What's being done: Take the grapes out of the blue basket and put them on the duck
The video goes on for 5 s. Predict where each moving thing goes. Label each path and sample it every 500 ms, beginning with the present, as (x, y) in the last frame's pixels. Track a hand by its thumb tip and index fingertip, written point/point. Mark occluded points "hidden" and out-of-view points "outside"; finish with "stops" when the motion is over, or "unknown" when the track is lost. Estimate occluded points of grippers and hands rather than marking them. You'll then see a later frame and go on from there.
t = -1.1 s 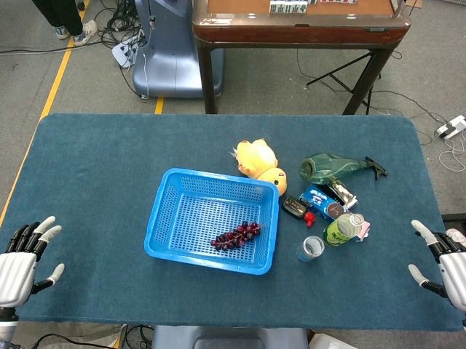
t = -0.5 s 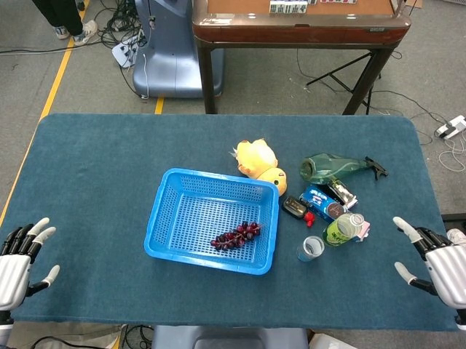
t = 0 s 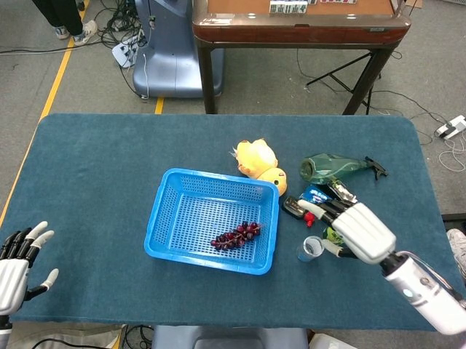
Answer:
bunch of dark red grapes: (237, 236) (237, 236) (237, 236) (237, 236) (237, 237) (237, 237) (236, 233) (229, 225) (235, 188) (262, 162) (271, 160)
right robot hand: (323, 241)/(299, 202) (255, 227)/(226, 194) (235, 236)/(204, 208) (232, 239)/(205, 218) (235, 242)/(204, 217) (237, 243)/(208, 219) (230, 238)/(215, 225) (221, 230)/(210, 219) (228, 194)/(215, 176) (254, 167)/(244, 146) (267, 166)/(254, 141)

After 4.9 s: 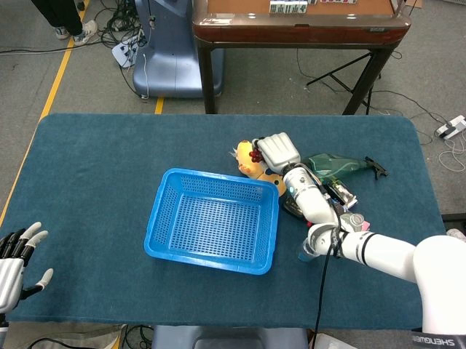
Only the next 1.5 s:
bunch of dark red grapes: (275, 159) (260, 163) stops
left robot hand: (52, 270)/(47, 233) (53, 269)/(49, 232) (54, 267)/(51, 229) (58, 263)/(55, 225)
right robot hand: (266, 168)/(254, 145) (283, 163)/(268, 137) (351, 187)/(338, 169) (415, 222)/(405, 203)

